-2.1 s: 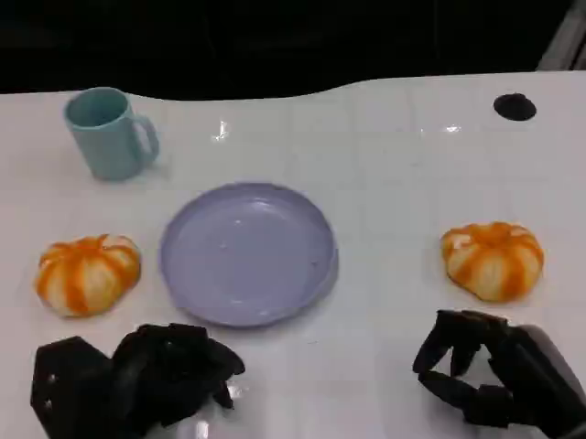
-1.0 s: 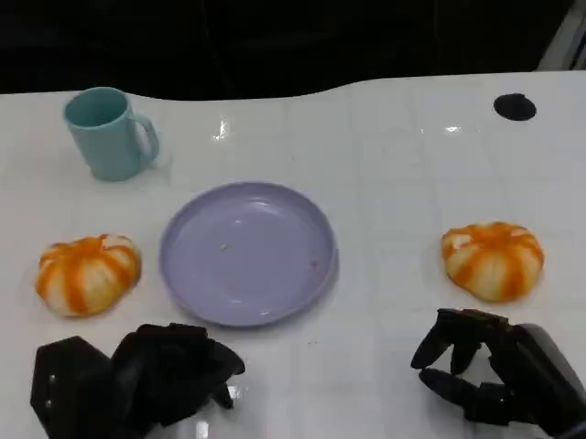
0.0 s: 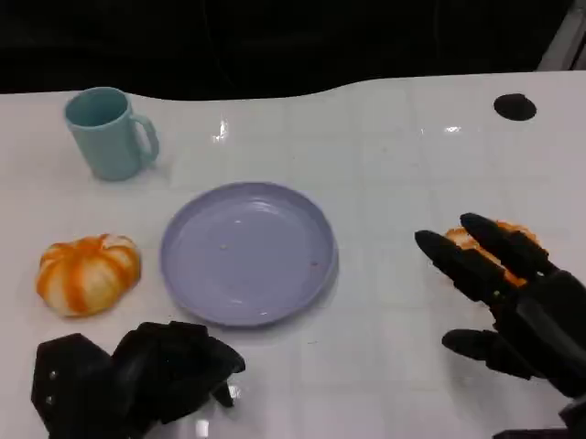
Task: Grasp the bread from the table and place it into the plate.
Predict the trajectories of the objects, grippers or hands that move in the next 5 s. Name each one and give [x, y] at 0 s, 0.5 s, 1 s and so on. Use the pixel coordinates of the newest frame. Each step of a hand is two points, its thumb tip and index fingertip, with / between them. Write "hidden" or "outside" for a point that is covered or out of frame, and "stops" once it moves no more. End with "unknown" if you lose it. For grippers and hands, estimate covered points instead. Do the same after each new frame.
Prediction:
orange-striped bread roll: [493, 261] [493, 261] [493, 261] [493, 261] [493, 261] [495, 262] [497, 257] [493, 237] [462, 221] [399, 211] [338, 208]
right robot hand: [444, 339]/[418, 235] [478, 320]/[454, 209] [484, 317]/[462, 208] [479, 305]/[456, 202] [474, 299]/[447, 209] [475, 296]/[451, 232] [473, 291]/[453, 247] [469, 275]/[456, 241] [441, 266]/[427, 230] [382, 253]/[365, 220] [325, 251]/[306, 219]

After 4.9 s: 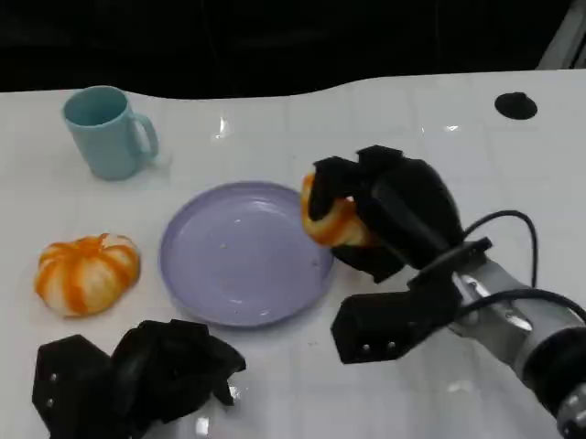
orange-striped bread roll: [347, 207] [304, 215] [290, 236] [277, 257] [271, 265] stops
right robot hand: [332, 250]/[314, 218] [293, 257]/[272, 226] [283, 259]/[254, 202] [274, 262]/[235, 179] [293, 271]/[251, 184] [332, 286]/[290, 209] [372, 290]/[337, 248] [410, 320]/[394, 327] [432, 339]/[420, 353] [432, 368]/[419, 378] [427, 377]/[413, 385]

